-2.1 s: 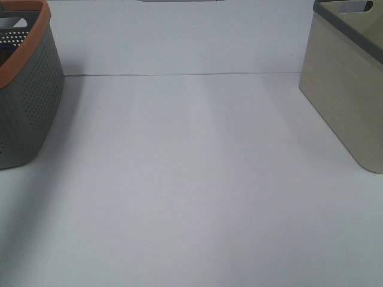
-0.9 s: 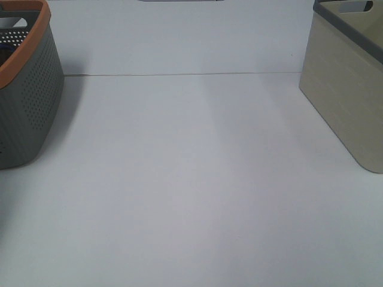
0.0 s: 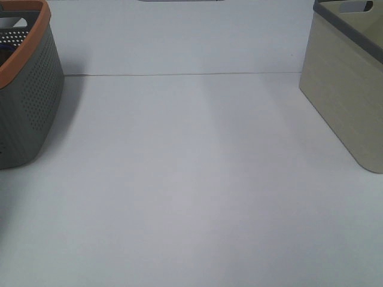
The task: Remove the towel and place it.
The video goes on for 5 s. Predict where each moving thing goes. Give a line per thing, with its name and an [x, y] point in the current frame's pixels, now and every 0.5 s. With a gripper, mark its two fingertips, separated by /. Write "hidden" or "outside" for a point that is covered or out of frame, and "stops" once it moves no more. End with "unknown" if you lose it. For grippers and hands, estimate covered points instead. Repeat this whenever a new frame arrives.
brown towel: [4, 56] [4, 56] [4, 56] [4, 56] hidden hidden [2, 55] [43, 34] [131, 50] [196, 65] [208, 71]
right gripper: outside outside outside outside outside outside outside outside outside [273, 75]/[296, 52] [240, 52]/[261, 33]

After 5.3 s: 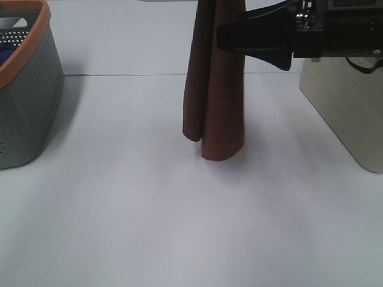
brown towel: [215, 75] [214, 73] [207, 78] [208, 81] [205, 81] [202, 81] [200, 82] [199, 82] [201, 83] [202, 78] [187, 73]
right gripper: [218, 37]/[238, 20] [219, 47]/[241, 30] [223, 51]/[248, 31] [210, 58]/[236, 38] [200, 100]/[220, 84] [195, 134]/[210, 121] [191, 139]/[205, 127] [187, 145]/[200, 132] [206, 149]/[208, 145] [260, 129]/[257, 124] [271, 97]/[268, 92]

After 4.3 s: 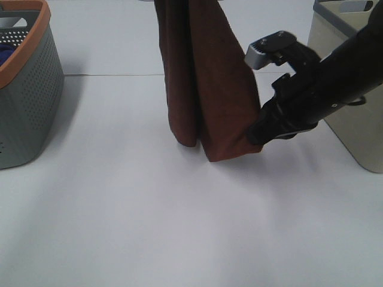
brown towel: [208, 79] [189, 75] [186, 67] [175, 41] [180, 66] [186, 94] [192, 119] [197, 135] [195, 141] [191, 145] [191, 145]
left gripper: outside outside outside outside outside outside [114, 125]/[118, 123] [109, 137]/[114, 135] [108, 143]/[114, 136] [114, 147]/[116, 132] [117, 149]/[119, 132]
right gripper: [251, 139]/[250, 135] [276, 108]/[273, 102] [256, 77]/[252, 72] [240, 16]/[237, 12] [246, 57]/[246, 54] [254, 105]/[256, 104] [262, 151]/[266, 152] [259, 162]/[268, 161] [251, 160]/[275, 154] [251, 141]/[280, 134] [254, 123]/[285, 115]

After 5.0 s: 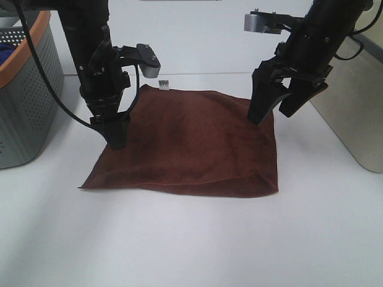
left gripper: [117, 149]/[119, 132] [141, 95]/[144, 87] outside outside outside outside outside outside outside outside outside
right gripper: [254, 123]/[285, 115] [257, 87]/[294, 82] outside outside outside outside outside outside outside outside outside

